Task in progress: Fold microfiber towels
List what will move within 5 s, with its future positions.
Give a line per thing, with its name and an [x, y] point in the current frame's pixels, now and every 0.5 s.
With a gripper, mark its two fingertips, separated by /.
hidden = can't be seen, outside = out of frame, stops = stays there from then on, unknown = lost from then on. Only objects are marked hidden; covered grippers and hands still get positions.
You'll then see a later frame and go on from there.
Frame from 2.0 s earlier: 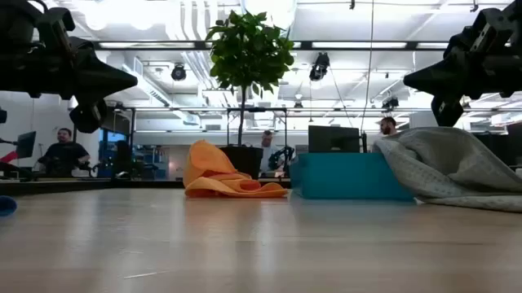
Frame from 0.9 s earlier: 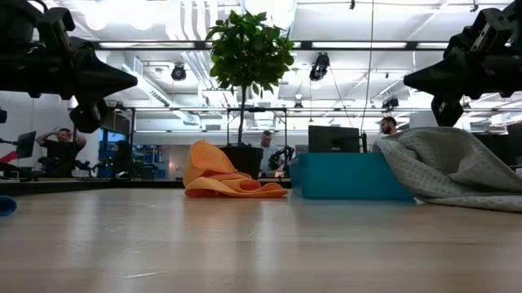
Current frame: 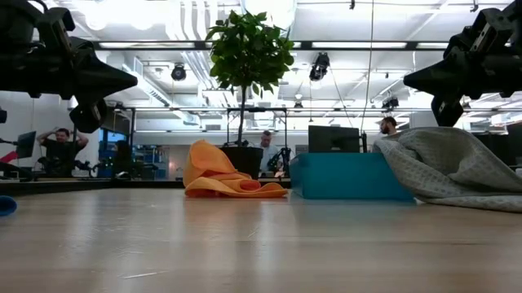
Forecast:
robot's left gripper: [137, 97]/[137, 97] [137, 97]/[137, 97] [137, 97]/[137, 97] [141, 70]/[141, 70] [122, 11]/[122, 11] [112, 5]/[112, 5] outside outside [201, 40]/[201, 40] [196, 110]/[196, 110] [184, 128]/[191, 126]
robot's right gripper: [403, 82]/[403, 82] [403, 82]/[403, 82] [403, 79]/[403, 79] [399, 79]/[399, 79] [397, 91]/[397, 91] [402, 56]/[402, 56] outside outside outside outside outside

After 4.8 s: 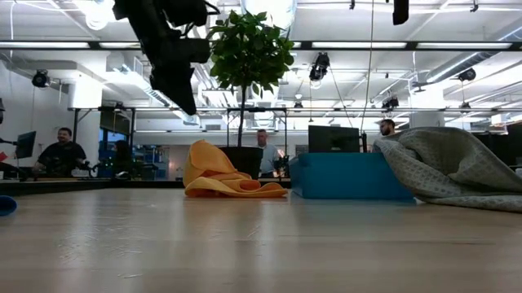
orange microfiber towel: [222, 175] [222, 175] [211, 158] [192, 129] [174, 119] [192, 117] [219, 112] [237, 111] [242, 110] [242, 107] [243, 105]
robot's left gripper: [189, 114]/[190, 113] [192, 149]/[201, 145] [197, 129]/[197, 129] [183, 18]/[183, 18] outside outside outside outside outside outside outside
robot's right gripper: outside outside outside [324, 6]/[324, 6] outside outside outside outside outside outside outside

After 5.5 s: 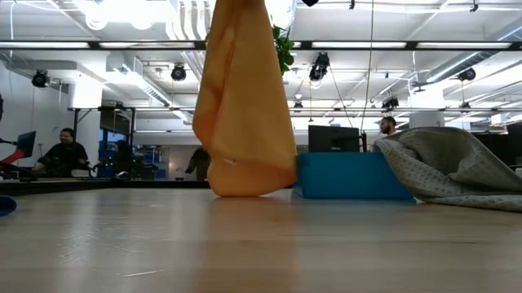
orange microfiber towel: [244, 103] [238, 105] [232, 108] [228, 109] [226, 108] [223, 107] [214, 110] [210, 108] [217, 104] [226, 100] [239, 103]
robot's right gripper: outside [248, 4]/[252, 7] outside outside outside outside outside outside outside outside outside

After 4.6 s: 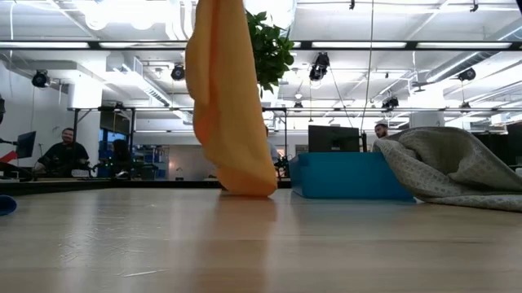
orange microfiber towel: [228, 99] [242, 103] [223, 105] [221, 108] [208, 105] [188, 103] [184, 105] [188, 110] [188, 109] [199, 103] [229, 93]
robot's right gripper: outside outside outside outside [222, 15]/[228, 18] [199, 20]/[204, 26] [194, 54]/[199, 58] [204, 97]/[209, 100] [226, 136]/[229, 138] [242, 136]/[242, 136] [310, 55]/[310, 55]

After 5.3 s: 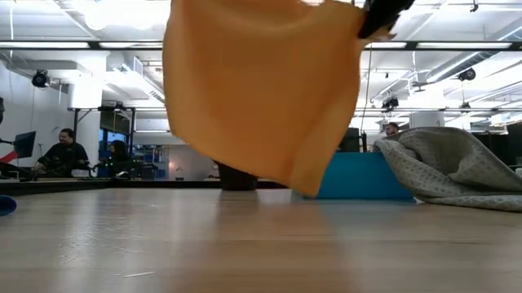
orange microfiber towel: [263, 83] [289, 71] [285, 85] [274, 106] [263, 126] [268, 160] [273, 199] [284, 208] [298, 208] [298, 220] [298, 220]
robot's left gripper: outside outside outside outside outside [110, 6]/[110, 6] [143, 139]/[143, 139] [141, 166]/[141, 166] [152, 160]/[155, 160] [163, 124]/[169, 113] [138, 211]/[138, 211]
robot's right gripper: [361, 38]/[361, 38] outside outside outside outside [512, 25]/[512, 25] [427, 139]/[427, 139] [426, 199]/[426, 199] [405, 155]/[404, 156] [398, 108]/[396, 115] [428, 109]/[425, 116]

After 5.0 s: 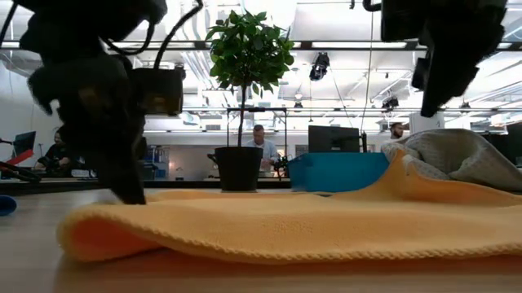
orange microfiber towel: [298, 220] [268, 221] [261, 221] [261, 221] [261, 221] [261, 221] [261, 221] [261, 221] [251, 233] [258, 220] [265, 208]
robot's left gripper: [138, 211]/[138, 211] [107, 167]/[107, 167] [12, 105]/[12, 105] outside outside outside [71, 183]/[38, 187] [42, 211]/outside outside [108, 155]/[108, 155] [172, 172]/[163, 165]
robot's right gripper: [428, 109]/[425, 116] [397, 117]/[398, 123] [302, 35]/[302, 52] [297, 29]/[298, 49] [336, 51]/[335, 65] [402, 106]/[396, 114] [476, 75]/[463, 88] [480, 41]/[467, 56] [507, 45]/[493, 60] [511, 51]/[497, 65] [505, 53]/[494, 66]

